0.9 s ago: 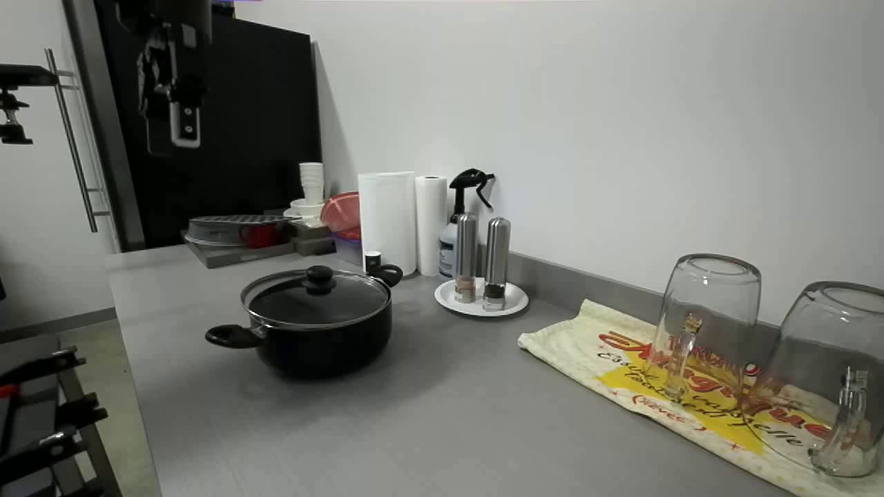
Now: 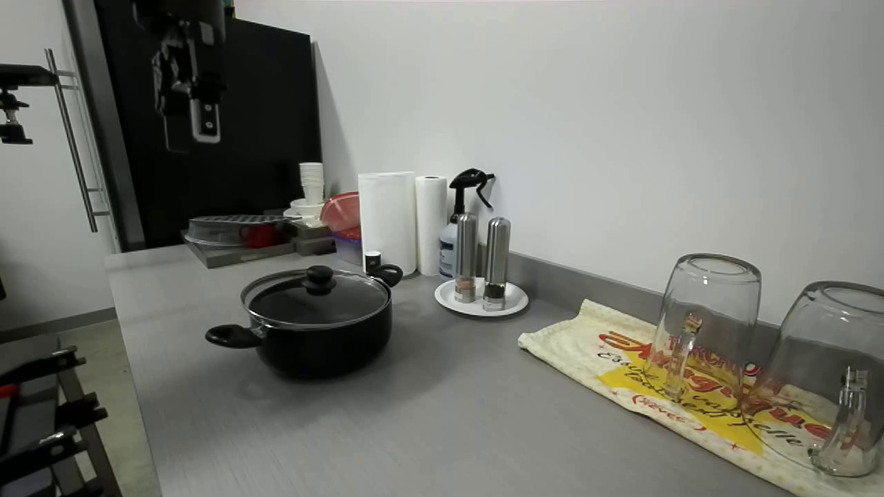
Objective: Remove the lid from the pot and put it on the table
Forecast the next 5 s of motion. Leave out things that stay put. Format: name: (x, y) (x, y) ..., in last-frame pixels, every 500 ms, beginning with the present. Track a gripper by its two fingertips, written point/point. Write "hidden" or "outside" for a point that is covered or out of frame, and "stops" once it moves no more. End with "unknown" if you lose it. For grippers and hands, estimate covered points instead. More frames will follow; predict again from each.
glass lid with black knob: (316, 297) (316, 297) (316, 297) (316, 297) (316, 297) (316, 297) (316, 297) (316, 297) (318, 298) (323, 292) (324, 254)
gripper: (207, 139)/(182, 151) (302, 154)/(268, 162) (349, 204)/(312, 203) (364, 225)/(326, 221) (352, 253)/(313, 246) (340, 274)/(300, 265) (336, 281)/(296, 271) (343, 279)/(303, 269) (333, 279)/(311, 274) (335, 277)/(313, 272) (353, 223)/(330, 224)

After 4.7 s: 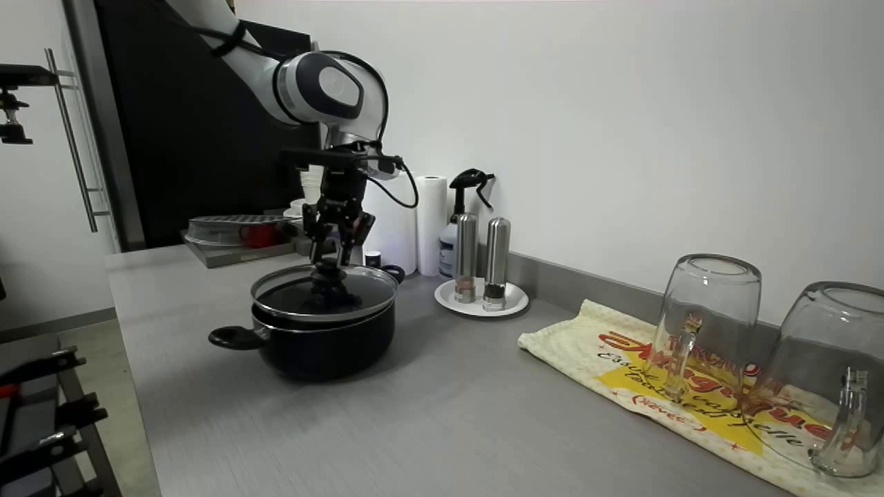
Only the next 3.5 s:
glass lid with black knob: (325, 290) (324, 236) (323, 182) (314, 211) (304, 241) (296, 268) (296, 272) (296, 279)
gripper: (340, 269)/(318, 265) (352, 196)/(329, 199) (332, 158)/(310, 164) (324, 174)/(304, 179) (317, 223)/(298, 226) (306, 252)/(287, 254) (306, 258)/(288, 260) (307, 266)/(289, 266)

